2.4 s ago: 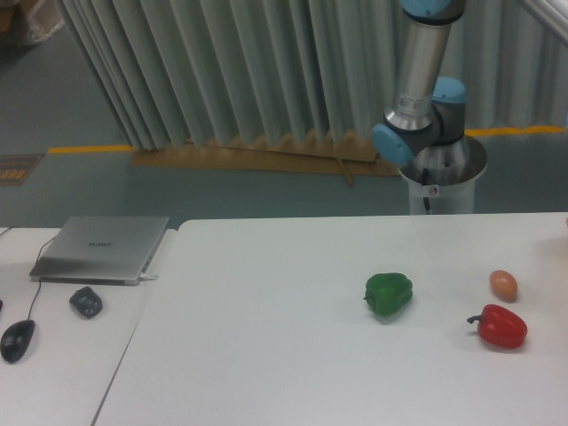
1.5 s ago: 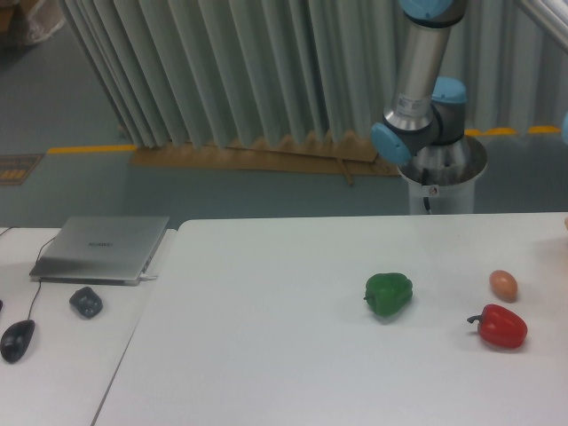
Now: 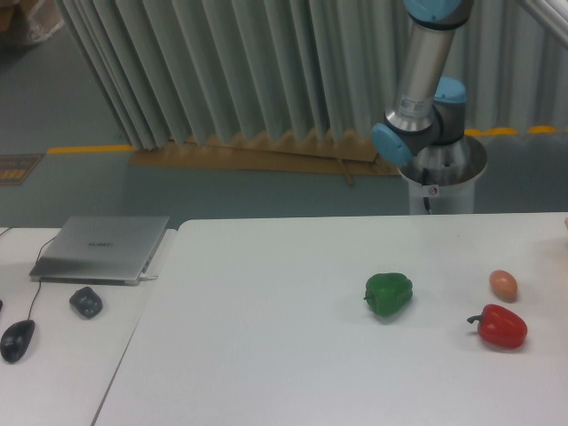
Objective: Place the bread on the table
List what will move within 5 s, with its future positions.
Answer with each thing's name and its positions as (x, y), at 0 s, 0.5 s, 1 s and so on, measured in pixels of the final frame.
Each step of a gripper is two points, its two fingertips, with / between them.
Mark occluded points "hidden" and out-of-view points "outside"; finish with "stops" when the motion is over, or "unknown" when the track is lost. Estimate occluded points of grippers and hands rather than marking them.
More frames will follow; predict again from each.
pale yellow bread roll: hidden hidden (545, 302) (489, 329) (433, 356) (413, 365) (396, 368) (390, 367) stops
gripper: outside outside outside (490, 328)/(477, 328) (432, 355)/(420, 356) (452, 346)/(403, 347) (463, 343)/(413, 341) (497, 315)/(447, 303) (562, 299)/(531, 264) (566, 303)/(548, 262) outside/(555, 261)

